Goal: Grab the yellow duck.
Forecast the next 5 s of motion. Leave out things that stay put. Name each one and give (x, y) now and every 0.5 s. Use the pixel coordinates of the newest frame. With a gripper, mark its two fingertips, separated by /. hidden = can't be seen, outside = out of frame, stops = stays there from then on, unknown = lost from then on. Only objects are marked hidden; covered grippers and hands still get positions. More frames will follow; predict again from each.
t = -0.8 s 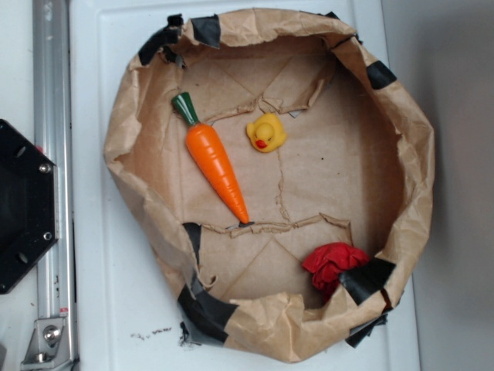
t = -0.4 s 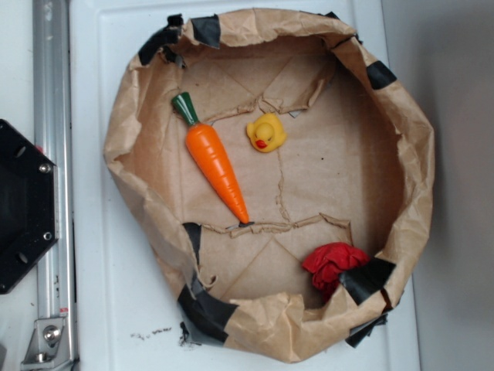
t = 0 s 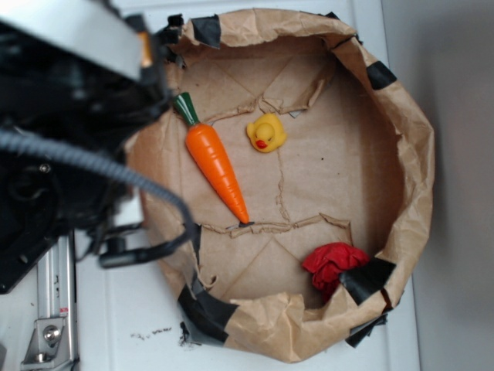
yellow rubber duck: (266, 133) (266, 133) hidden hidden hidden hidden hidden hidden hidden (255, 129) (252, 128)
black robot gripper: (123, 205)/(108, 135) (192, 184)/(183, 126) (217, 181)/(216, 124) (231, 183)/(238, 124) (245, 185)/(261, 124) (251, 183)/(265, 121) (258, 179)/(269, 115) (258, 170)/(267, 110) (255, 156)/(262, 102) (254, 149)/(260, 109) (252, 141)/(258, 114)

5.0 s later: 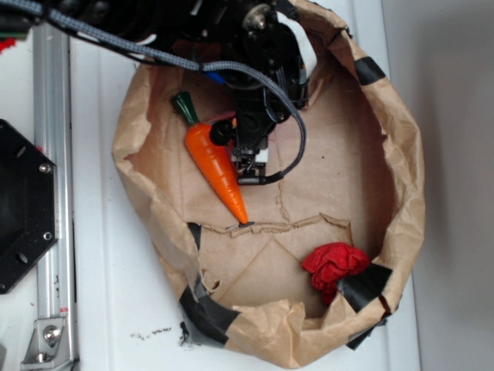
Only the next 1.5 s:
yellow rubber duck: (252, 128) (252, 128) (260, 137) (306, 167)
black robot gripper: (252, 141)/(258, 114) (252, 140)/(258, 114) (262, 150)/(267, 124) (313, 181)/(317, 152)

